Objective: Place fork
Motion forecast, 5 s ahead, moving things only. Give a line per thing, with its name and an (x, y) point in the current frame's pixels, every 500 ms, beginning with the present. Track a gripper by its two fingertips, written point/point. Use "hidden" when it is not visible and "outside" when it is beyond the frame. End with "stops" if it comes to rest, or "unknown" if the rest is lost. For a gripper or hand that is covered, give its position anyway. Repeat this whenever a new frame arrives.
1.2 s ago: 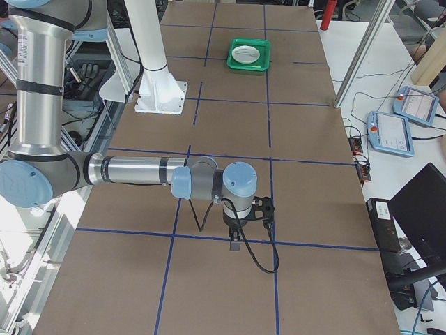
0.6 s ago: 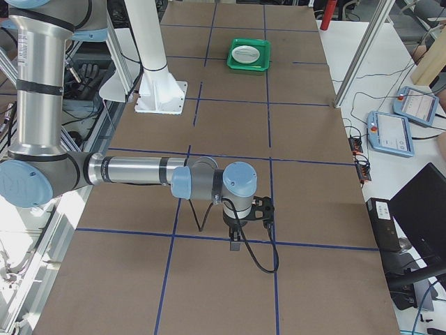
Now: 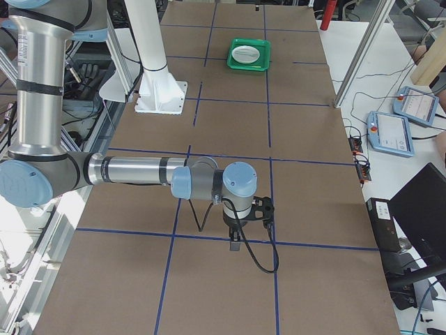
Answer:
robot's left gripper: (257, 8)/(256, 14) (257, 23)/(255, 30) (252, 41)/(250, 49) (250, 51)/(249, 59) (249, 53)/(248, 59) (249, 53)/(248, 59) (249, 55)/(248, 59) (247, 57)/(247, 58) (247, 51)/(247, 52) (250, 44)/(250, 45) (251, 45)/(250, 46)

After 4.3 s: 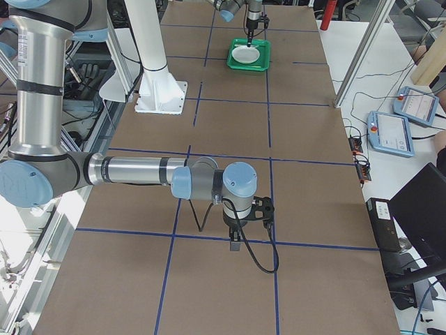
robot's left gripper: (249, 46)/(249, 47) (251, 45)/(251, 46) (250, 45)/(250, 47) (256, 33)/(255, 40) (269, 13)/(264, 20) outside/(258, 0) outside stops

